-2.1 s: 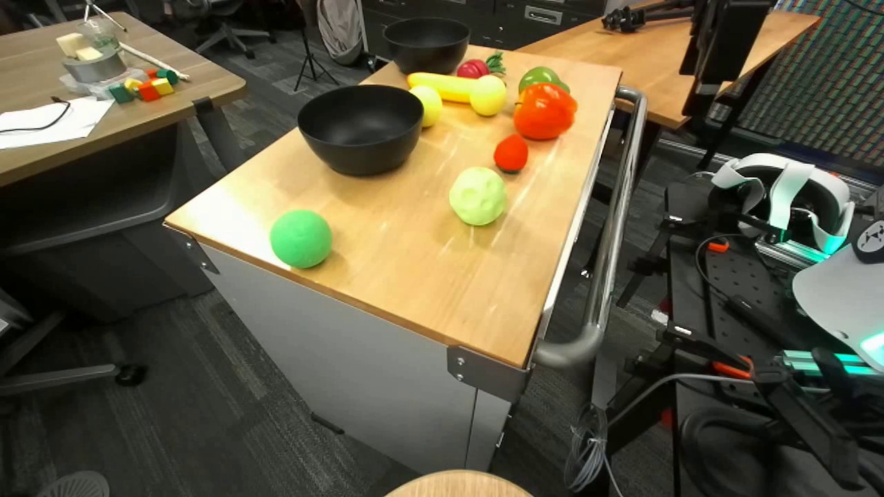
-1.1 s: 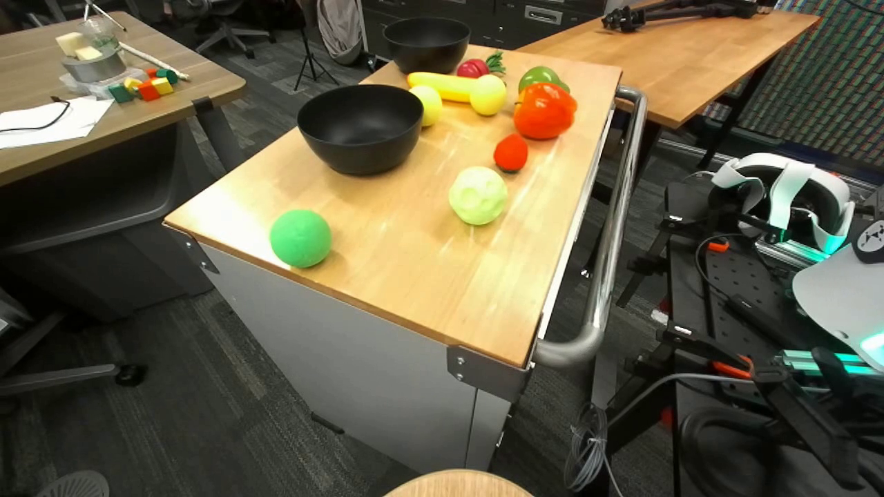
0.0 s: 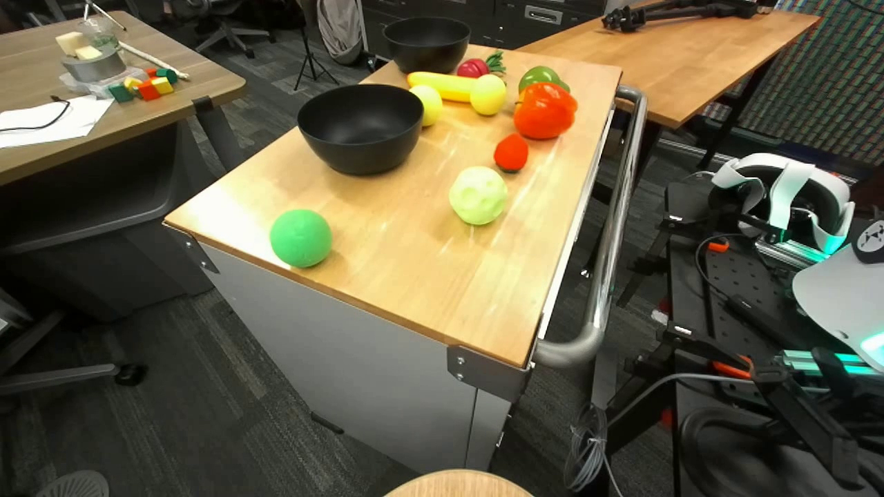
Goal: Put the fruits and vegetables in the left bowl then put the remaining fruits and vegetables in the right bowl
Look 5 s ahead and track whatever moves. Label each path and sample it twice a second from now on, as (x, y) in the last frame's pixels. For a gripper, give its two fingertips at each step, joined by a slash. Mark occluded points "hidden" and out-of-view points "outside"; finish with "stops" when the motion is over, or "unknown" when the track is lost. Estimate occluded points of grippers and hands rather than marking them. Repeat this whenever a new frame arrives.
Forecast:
green ball-shaped fruit: (301, 239) (301, 239) (301, 239) (301, 239) (301, 239) (301, 239) (298, 237) (314, 151) (329, 64) (367, 69) (371, 133)
gripper: outside outside (366, 26)/(336, 43) (351, 124)/(332, 173) (346, 172)/(330, 225) (337, 195)/(322, 253) (313, 218)/(301, 269) (310, 219)/(300, 253) (299, 59)/(283, 88) (393, 71)/(378, 94) (377, 89)/(352, 127)

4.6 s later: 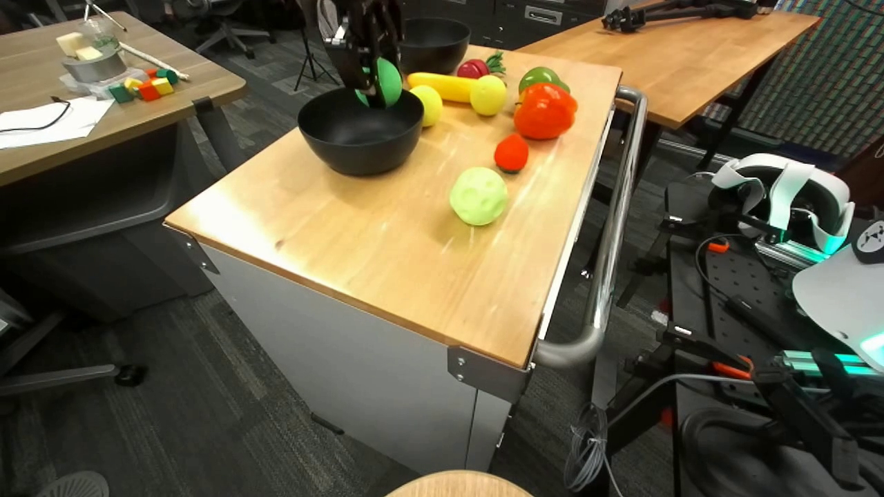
green ball-shaped fruit: (377, 83) (369, 141) (358, 142) (369, 144) (372, 144) (372, 145) (372, 145) (372, 145) (371, 146) stops
pale green toy cabbage: (478, 196) (478, 196) (478, 196) (478, 196) (478, 196) (477, 195) (464, 172) (417, 89) (377, 58) (372, 105) (382, 113)
gripper: (393, 85)/(379, 107) (368, 80)/(341, 123) (366, 81)/(337, 129) (410, 141)/(389, 191) (465, 138)/(454, 191) (487, 159)/(481, 215) (469, 190)/(464, 223) (413, 87)/(400, 106) (367, 83)/(361, 89) (368, 107)/(349, 125) (394, 30)/(353, 60)

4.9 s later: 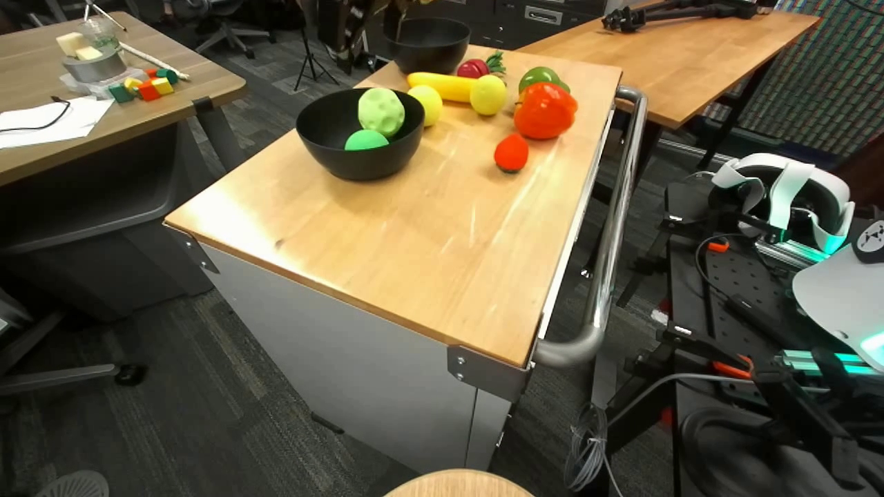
pale green toy cabbage: (381, 112) (385, 118) (389, 123) (390, 127) (387, 126) (384, 126) (372, 126) (360, 128) (347, 133) (335, 138) (334, 138)
yellow toy lemon: (423, 106) (423, 106) (423, 106) (423, 106) (423, 106) (424, 105) (422, 103) (414, 107) (401, 115) (388, 122) (378, 138)
black bowl: (360, 134) (360, 134) (360, 134) (360, 133) (360, 130) (360, 127) (355, 132) (351, 136) (348, 140) stops
gripper: (387, 39)/(347, 70) (447, 41)/(407, 61) (459, 56)/(422, 78) (443, 45)/(406, 68) (436, 66)/(401, 91) (435, 90)/(403, 115) (430, 108)/(410, 124) (414, 84)/(395, 99) (376, 48)/(354, 63) (370, 96)/(342, 124) (378, 69)/(348, 105)

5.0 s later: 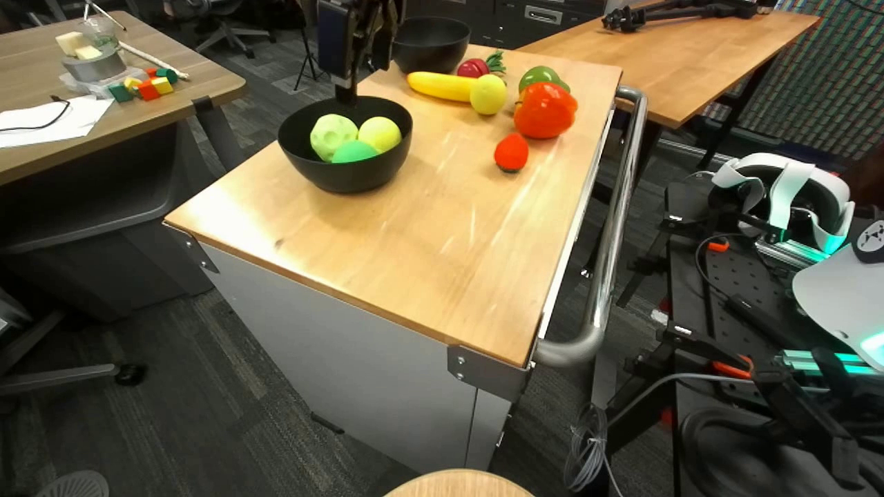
red toy strawberry: (511, 153) (511, 153) (511, 153) (511, 153) (497, 113) (479, 62) (464, 18) hidden (402, 29) (417, 42) (420, 45)
gripper: (378, 69)/(348, 105) (465, 76)/(455, 109) (489, 95)/(482, 133) (509, 131)/(502, 174) (519, 145)/(513, 182) (513, 144)/(508, 165) (476, 2)/(460, 13) (435, 5)/(415, 11) (414, 30)/(387, 39) outside/(399, 13) outside/(420, 8)

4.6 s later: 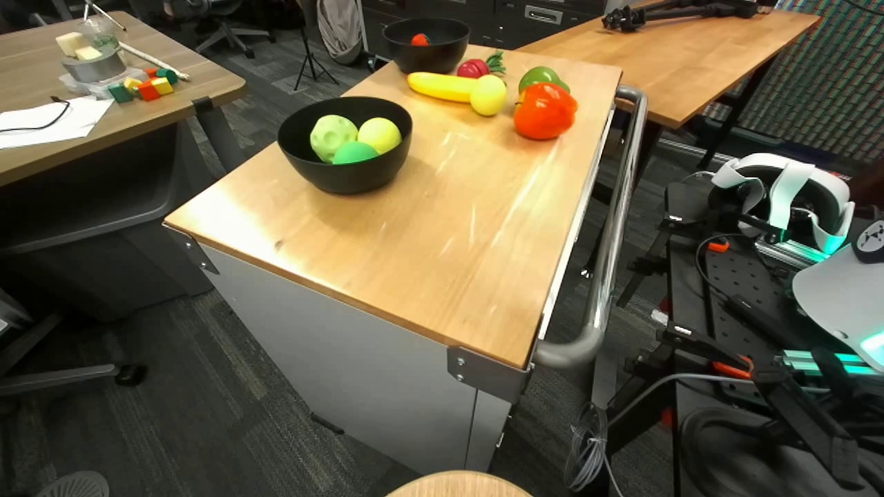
yellow toy banana: (449, 87) (449, 87) (449, 87) (449, 87) (448, 84) (450, 81) (445, 79) (434, 83) (429, 86) hidden hidden
red toy radish: (478, 72) (478, 72) (478, 72) (477, 72) (470, 69) (465, 66) (462, 66) (447, 67) stops
gripper: outside/(402, 6) (470, 6)/(425, 15) (493, 48)/(448, 49) (499, 68)/(455, 75) (489, 68)/(446, 77) (490, 75)/(448, 87) (472, 79)/(432, 89) (442, 91)/(410, 92) (428, 98)/(412, 98) (398, 31)/(381, 29) outside

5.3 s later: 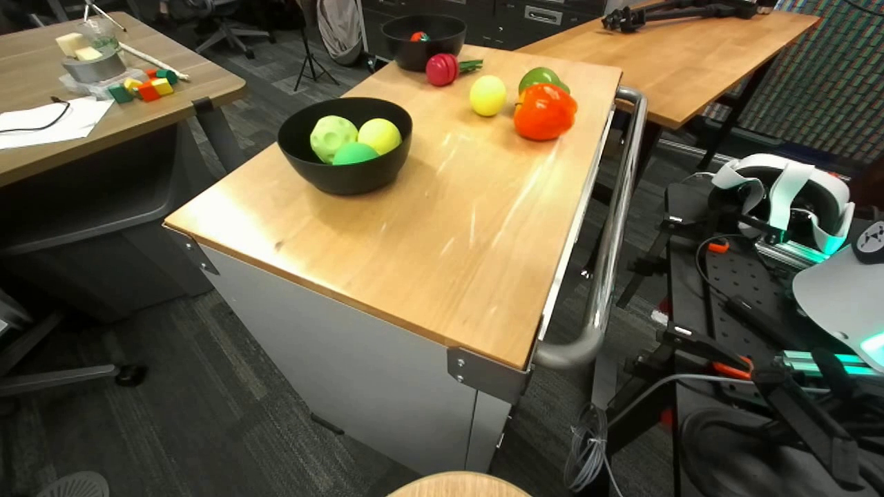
red toy strawberry: (418, 41) (418, 41) (422, 37) (436, 38) (440, 39) hidden hidden hidden hidden hidden hidden
yellow toy banana: hidden (394, 10) (396, 21) (398, 9) (409, 8) (431, 24) (453, 54) (471, 63) (468, 43) (462, 27) (458, 19)
red toy radish: (447, 68) (447, 68) (447, 68) (447, 68) (447, 68) (447, 68) (461, 81) (468, 96) stops
gripper: outside (390, 24)/(375, 27) (395, 31)/(380, 35) (397, 20)/(382, 23) (405, 13)/(389, 16) (429, 33)/(414, 37) (451, 67)/(437, 70) (470, 81)/(457, 79) (468, 64)/(454, 60) (459, 30)/(445, 24) (457, 14)/(442, 6)

